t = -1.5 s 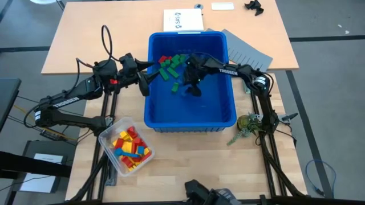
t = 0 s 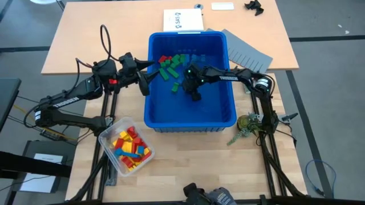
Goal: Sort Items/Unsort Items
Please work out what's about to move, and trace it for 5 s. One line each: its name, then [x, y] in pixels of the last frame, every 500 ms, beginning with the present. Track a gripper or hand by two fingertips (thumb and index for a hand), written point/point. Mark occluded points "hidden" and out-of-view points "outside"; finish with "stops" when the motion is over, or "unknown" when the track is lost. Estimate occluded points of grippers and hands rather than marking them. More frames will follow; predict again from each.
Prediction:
blue rectangular block: [185, 92] [173, 98] [159, 110] [154, 115] [147, 116] [142, 132] [138, 148] stops
gloved right hand: [206, 194]/[216, 190] outside outside outside outside outside outside outside outside [232, 182]/[241, 177] [233, 174]/[242, 168]
robot's right gripper: [185, 94]/[183, 90] [174, 95]/[173, 90] [156, 116]/[155, 110] [152, 120]/[151, 114] [150, 117]/[150, 111] [134, 132]/[133, 126] [134, 140]/[132, 131] [163, 116]/[160, 106] [186, 76]/[187, 68] [201, 56]/[204, 49] [201, 64]/[201, 56]

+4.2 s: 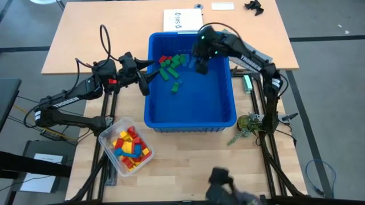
blue arch block: hidden hidden hidden hidden hidden [193, 58] [169, 89] [146, 122] [135, 133] [143, 148] [143, 149]
gloved right hand: [231, 194]/[239, 191] [233, 174]/[242, 167] [233, 174]/[242, 168] [228, 167]/[238, 162] [227, 165]/[237, 159] [222, 178]/[231, 172] outside outside outside outside outside
robot's right gripper: [194, 64]/[196, 56] [201, 59]/[202, 52] [203, 65]/[203, 58] [202, 66]/[202, 59] [203, 65]/[203, 63] [193, 63]/[193, 62] [173, 93]/[172, 92] [149, 129]/[149, 128] [137, 140]/[135, 136] [144, 132]/[140, 122] [171, 103]/[170, 94]

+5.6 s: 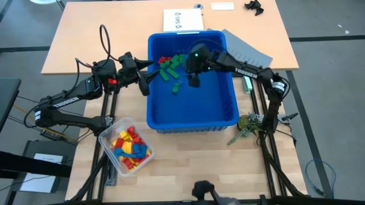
gloved right hand: [214, 201]/[222, 198] [211, 195]/[220, 190] [207, 190]/[216, 185] [204, 188]/[214, 183] [204, 190]/[214, 185] [204, 189]/[214, 184] [204, 189]/[213, 184] [204, 189]/[213, 184] [204, 188]/[213, 183] [205, 186]/[214, 181] [206, 184]/[215, 178]
robot's right gripper: [184, 77]/[185, 67] [182, 74]/[184, 64] [178, 78]/[180, 69] [178, 83]/[180, 75] [179, 86]/[180, 79] [179, 83]/[180, 79] [180, 84]/[181, 79] [179, 82]/[179, 79] [178, 79]/[178, 79] [181, 79]/[181, 79] [187, 78]/[187, 77]

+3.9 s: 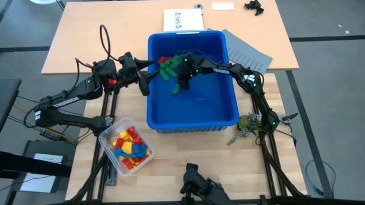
gloved right hand: [204, 188]/[213, 183] [205, 186]/[214, 181] [206, 184]/[215, 179] [205, 179]/[214, 175] [200, 175]/[212, 172] [206, 179]/[216, 175] [208, 182]/[218, 178] [209, 185]/[220, 181] [210, 188]/[222, 184] [210, 192]/[222, 189] [213, 194]/[224, 190]
robot's right gripper: [178, 79]/[178, 79] [180, 80]/[180, 80] [186, 77]/[186, 77] [184, 79]/[184, 75] [185, 83]/[182, 77] [183, 82]/[182, 76] [184, 83]/[185, 78] [185, 81]/[186, 78] [186, 79]/[187, 78] [185, 82]/[188, 78] [195, 86]/[196, 80]

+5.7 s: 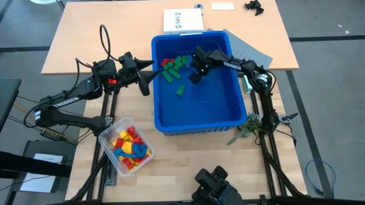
gloved right hand: [217, 193]/[228, 188] [217, 196]/[228, 192] [218, 199]/[228, 194] [218, 198]/[229, 194] [218, 192]/[228, 188] [217, 187]/[228, 183] [217, 184]/[228, 180] [217, 184]/[227, 180] [218, 187]/[228, 183] [218, 197]/[227, 193] outside
robot's right gripper: [195, 79]/[201, 74] [195, 83]/[201, 80] [197, 87]/[201, 83] [197, 87]/[200, 83] [193, 81]/[195, 80] [195, 84]/[194, 81] [196, 88]/[194, 83] [194, 88]/[192, 82] [196, 86]/[195, 82] [196, 84]/[196, 82] [176, 91]/[176, 88]

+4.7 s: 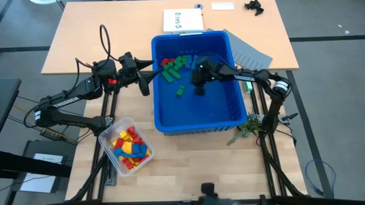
small blue block: hidden [169, 100] [151, 119] [137, 133] [130, 137] [124, 150] stops
gloved right hand: [217, 202]/[225, 199] outside outside outside outside outside outside outside [233, 190]/[244, 184] [222, 190]/[232, 181] [211, 190]/[220, 180]
robot's left gripper: [154, 61]/[159, 70] [154, 61]/[159, 70] [154, 61]/[159, 70] [154, 61]/[159, 70] [154, 61]/[159, 70] [154, 61]/[159, 70] [154, 61]/[159, 70] [154, 61]/[159, 70] [153, 56]/[158, 64] [158, 56]/[163, 66] [162, 60]/[168, 69]
robot's right gripper: [191, 84]/[191, 81] [167, 101]/[167, 98] [150, 124]/[149, 120] [135, 136]/[134, 133] [132, 135]/[131, 129] [141, 126]/[138, 116] [165, 102]/[164, 93] [187, 70]/[188, 61] [193, 53]/[196, 45] [188, 59]/[190, 53] [186, 66]/[191, 62]

